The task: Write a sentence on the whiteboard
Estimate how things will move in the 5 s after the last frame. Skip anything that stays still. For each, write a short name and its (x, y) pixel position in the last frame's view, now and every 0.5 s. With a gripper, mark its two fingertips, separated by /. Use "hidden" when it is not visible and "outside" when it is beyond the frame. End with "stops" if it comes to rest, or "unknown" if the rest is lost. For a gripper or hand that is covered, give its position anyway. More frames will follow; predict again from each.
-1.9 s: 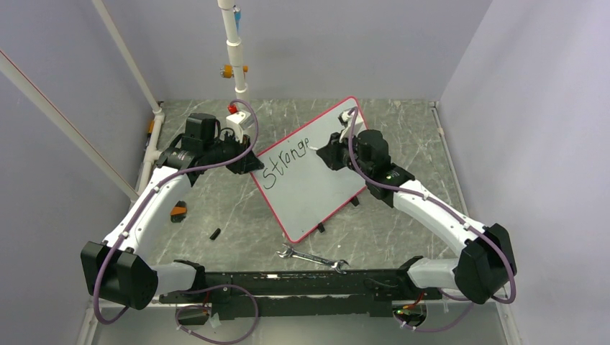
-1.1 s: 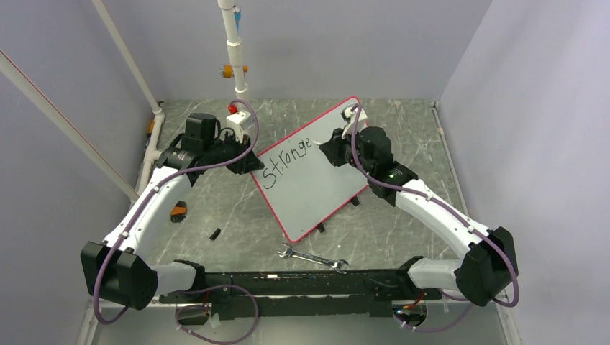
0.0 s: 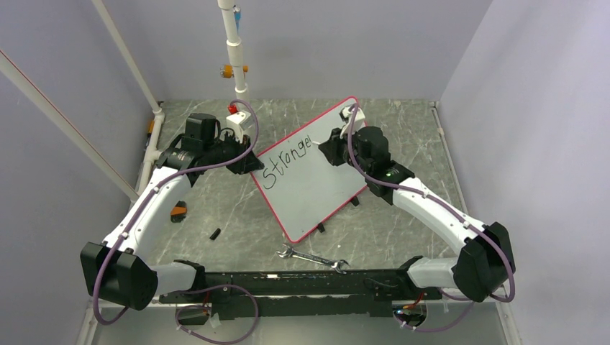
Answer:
white marker pen: (319, 145) (322, 152) (320, 147) (318, 139) (323, 134) (333, 136) (340, 150) (335, 168) (323, 187) (311, 205) (297, 209)
robot's right gripper: (320, 145)/(323, 144) (323, 153)/(325, 152) (321, 148)/(324, 147) (319, 140)/(321, 139) (323, 136)/(325, 136) (336, 135)/(338, 134) (342, 152)/(345, 151) (343, 162)/(346, 162) (334, 179)/(336, 178) (309, 208)/(311, 206) (297, 209)/(299, 207)

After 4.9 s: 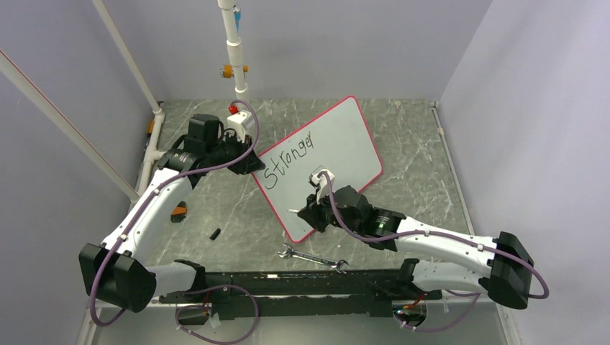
white marker pen: (298, 212) (292, 199) (288, 201) (287, 198) (288, 197) (290, 203) (294, 200) (295, 190) (295, 191) (291, 189) (294, 193)
robot's right gripper: (299, 212)/(301, 210) (292, 200)/(294, 198) (288, 201)/(290, 199) (290, 197)/(292, 195) (287, 196)/(289, 195) (290, 202)/(292, 200) (295, 202)/(297, 200) (296, 190)/(299, 188) (296, 191)/(298, 189) (292, 190)/(294, 188) (294, 196)/(296, 195)

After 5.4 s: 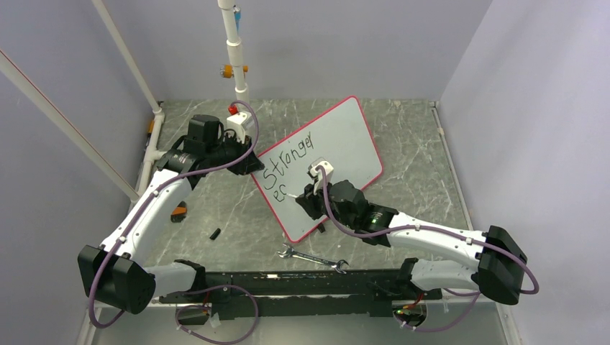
white marker pen: (296, 197) (293, 188) (293, 188) (295, 191) (298, 192) (302, 186) (302, 184) (302, 182) (302, 180) (299, 181) (299, 188)
robot's right gripper: (297, 197)/(299, 196) (294, 188)/(296, 186) (294, 188)/(296, 186) (297, 192)/(299, 191) (299, 195)/(301, 193) (303, 183)/(306, 181) (307, 177)/(310, 176) (305, 180)/(307, 179) (303, 180)/(305, 179) (299, 182)/(301, 181) (300, 189)/(302, 188)

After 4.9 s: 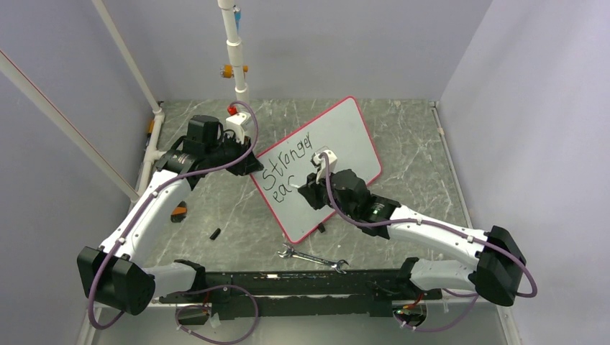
white marker pen: (298, 188) (302, 192) (305, 190) (305, 181) (303, 173) (303, 171) (307, 180) (309, 184) (307, 179) stops
robot's right gripper: (300, 188)/(302, 187) (304, 193)/(306, 191) (307, 191)/(309, 189) (307, 182)/(309, 180) (304, 172)/(307, 171) (304, 172)/(307, 170) (308, 181)/(310, 180) (309, 185)/(312, 183) (308, 181)/(310, 180) (306, 174)/(308, 172) (308, 172)/(311, 171)

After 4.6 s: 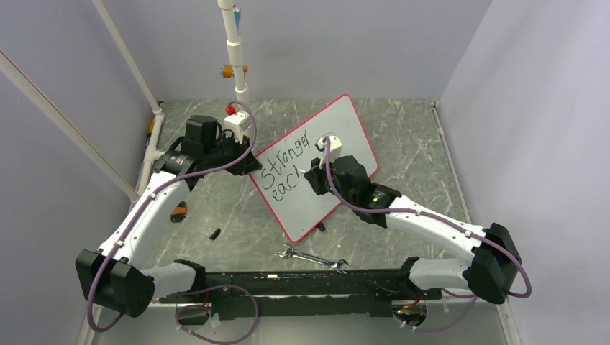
white marker pen: (305, 172) (310, 176) (315, 181) (320, 182) (329, 177) (338, 170) (336, 167) (331, 167) (326, 165) (322, 163) (319, 164)
robot's right gripper: (306, 173)/(309, 172) (310, 174)/(312, 173) (316, 182)/(319, 181) (321, 184)/(324, 182) (331, 177)/(333, 176) (341, 169)/(343, 168) (336, 169)/(339, 168) (331, 168)/(333, 167) (328, 165)/(330, 165) (324, 163)/(326, 162) (319, 164)/(321, 163)

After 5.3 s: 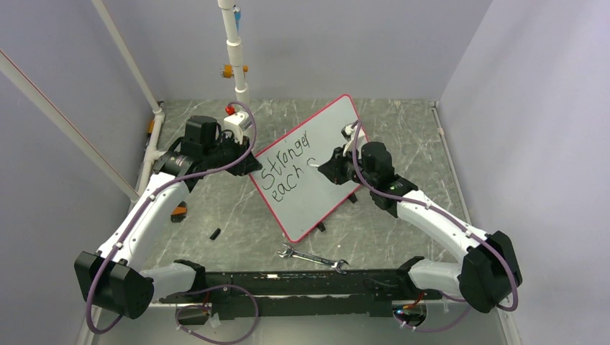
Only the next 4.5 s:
white marker pen: (318, 167) (322, 169) (323, 163) (320, 152) (319, 147) (323, 159) (326, 164) (330, 164) (336, 152) (339, 147)
robot's right gripper: (319, 167)/(321, 167) (324, 171)/(326, 170) (325, 162)/(327, 162) (320, 153)/(323, 152) (319, 148)/(321, 147) (324, 161)/(326, 161) (326, 165)/(328, 165) (332, 166)/(335, 165) (338, 150)/(341, 150) (340, 149)/(342, 148)

